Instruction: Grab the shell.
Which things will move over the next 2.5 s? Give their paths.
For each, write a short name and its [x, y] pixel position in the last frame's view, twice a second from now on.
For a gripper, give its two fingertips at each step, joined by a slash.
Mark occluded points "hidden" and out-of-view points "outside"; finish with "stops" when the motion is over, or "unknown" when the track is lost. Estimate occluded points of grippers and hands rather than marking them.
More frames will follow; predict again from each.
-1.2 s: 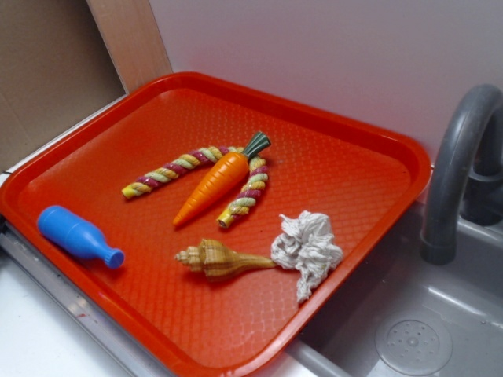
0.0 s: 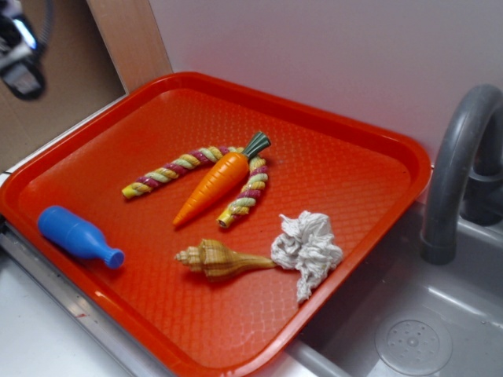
tan spiral seashell: [220, 260] [220, 260] [220, 260] [220, 260] [220, 259] [190, 206]
robot's right gripper: [43, 60]/[52, 93] [149, 157]/[146, 208] [196, 209]/[191, 266] [218, 248]/[212, 305] [227, 253]/[223, 299] [189, 200]/[197, 235]

